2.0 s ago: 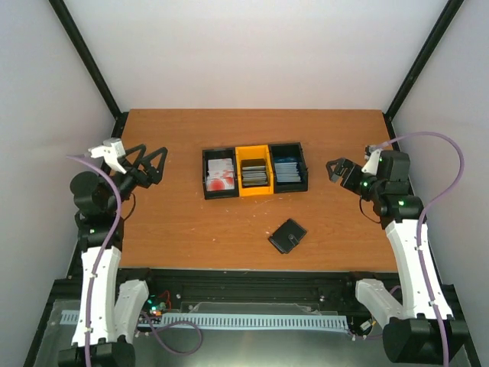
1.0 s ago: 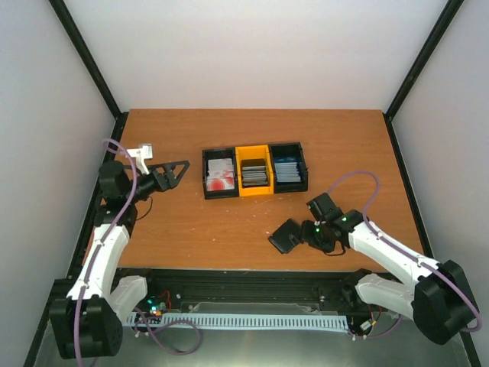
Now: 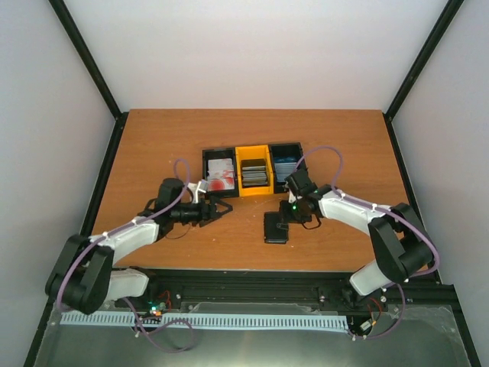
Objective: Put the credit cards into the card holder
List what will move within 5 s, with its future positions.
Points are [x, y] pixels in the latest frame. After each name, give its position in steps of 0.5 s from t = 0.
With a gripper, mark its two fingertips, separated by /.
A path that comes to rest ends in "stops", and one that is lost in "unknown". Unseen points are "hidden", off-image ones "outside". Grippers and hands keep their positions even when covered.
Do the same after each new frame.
black card holder: [276, 228] [276, 228] [276, 228] [276, 228] [278, 228] [275, 227] [267, 224] [261, 223] [258, 223] [256, 221] [255, 216]
robot's left gripper: [222, 215]/[232, 208] [248, 218]/[255, 213] [262, 223]/[267, 220] [265, 226]/[270, 222] [267, 224]/[272, 221] [269, 223]/[275, 220] [255, 226]/[263, 221] [253, 228]/[260, 220] [256, 224]/[257, 223] [253, 224]/[254, 223] [254, 218]/[255, 217]
robot's right gripper: [279, 217]/[288, 217] [285, 224]/[298, 222] [273, 227]/[285, 224] [276, 225]/[285, 223] [280, 224]/[283, 223] [282, 224]/[283, 224] [273, 217]/[274, 217] [264, 216]/[265, 216] [264, 218]/[264, 218] [270, 221]/[276, 221] [258, 218]/[268, 218]

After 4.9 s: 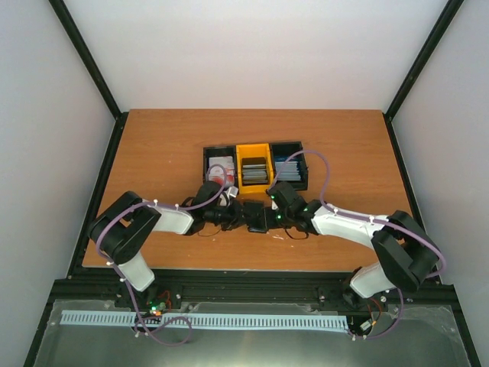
black card holder: [255, 216] [256, 216] [255, 216] [254, 215] [253, 215] [253, 215] [254, 216] [250, 217] [249, 210] stops
robot's left gripper: [254, 218]/[255, 217] [254, 218]/[256, 217] [254, 219]/[255, 217] [253, 217]/[254, 216] [252, 217]/[253, 216] [252, 217]/[253, 216] [253, 218]/[254, 217] [249, 218]/[250, 217] [247, 211]/[249, 210] [247, 212]/[249, 211] [247, 208]/[248, 208]
robot's right gripper: [258, 218]/[268, 218] [258, 214]/[268, 215] [257, 217]/[267, 217] [259, 213]/[260, 213] [274, 214]/[274, 214] [252, 204]/[263, 203] [256, 213]/[261, 213] [255, 214]/[256, 214] [278, 224]/[279, 224] [261, 207]/[281, 207] [265, 211]/[273, 211]

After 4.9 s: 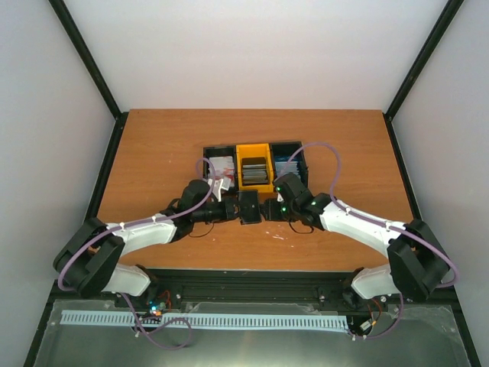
black card holder: [249, 207] [251, 209] [248, 212] [248, 216] [254, 215] [256, 216] [256, 215] [255, 215] stops
robot's left gripper: [247, 208]/[248, 208] [248, 209]/[249, 209] [241, 213]/[253, 209] [234, 221]/[248, 215] [237, 216]/[247, 212] [247, 211]/[250, 210] [246, 212]/[251, 210] [242, 212]/[247, 210] [231, 215]/[236, 214] stops
robot's right gripper: [262, 210]/[274, 210] [262, 208]/[269, 208] [265, 210]/[266, 210] [267, 219]/[267, 219] [274, 221]/[275, 221] [275, 220]/[276, 220] [275, 219]/[282, 219] [276, 214]/[289, 214] [266, 211]/[275, 211] [262, 218]/[268, 219] [267, 207]/[271, 207]

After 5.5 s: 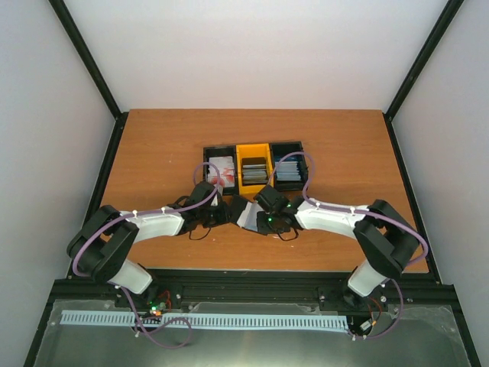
robot's left gripper: [230, 215]/[234, 214] [230, 217]/[234, 216] [230, 217]/[234, 216] [226, 216]/[234, 214] [212, 205]/[223, 199] [215, 201]/[225, 196] [232, 205]/[238, 204] [224, 211]/[231, 209] [224, 216]/[229, 214] [230, 218]/[233, 217] [230, 218]/[232, 217]
robot's right gripper: [261, 226]/[267, 226] [256, 217]/[262, 217] [252, 218]/[260, 218] [243, 217]/[249, 217] [234, 213]/[242, 213] [229, 211]/[240, 211] [251, 210]/[258, 212] [251, 212]/[263, 214] [257, 211]/[270, 214] [251, 210]/[263, 213] [237, 206]/[247, 209]

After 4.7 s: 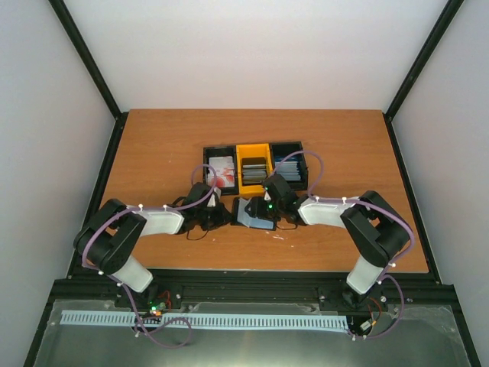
robot's left gripper: [231, 219]/[234, 218] [224, 216]/[227, 215] [223, 212]/[227, 210] [229, 216]/[232, 214] [230, 218]/[233, 217] [226, 213]/[229, 212] [218, 207]/[221, 205] [229, 204]/[232, 203] [217, 183]/[228, 180] [191, 170]/[201, 164] [178, 165]/[190, 160]
robot's right gripper: [245, 209]/[256, 212] [233, 205]/[243, 207] [251, 200]/[263, 203] [257, 212]/[271, 216] [247, 210]/[259, 213] [238, 206]/[250, 210] [231, 203]/[240, 206] [247, 199]/[256, 202] [268, 161]/[282, 164] [247, 155]/[259, 148] [244, 160]/[246, 147]

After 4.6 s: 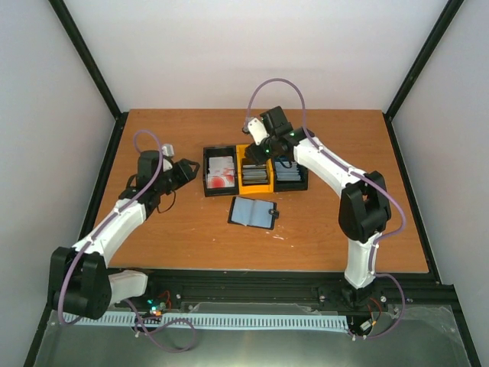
robot's left gripper: [188, 171]/[199, 165] [177, 164]/[188, 159] [175, 167]/[186, 163] [174, 170]/[184, 165] [174, 170]/[184, 166] [174, 170]/[184, 166] [174, 171]/[184, 166] [174, 171]/[184, 166] [174, 171]/[184, 166] [174, 168]/[184, 164] [180, 161]/[189, 157]
robot's right gripper: [246, 156]/[256, 148] [245, 161]/[247, 148] [249, 171]/[249, 160] [251, 165]/[251, 153] [250, 167]/[250, 161] [248, 160]/[248, 155] [251, 158]/[251, 155] [253, 160]/[253, 156] [253, 160]/[253, 155] [252, 157]/[252, 156] [252, 153]/[252, 153]

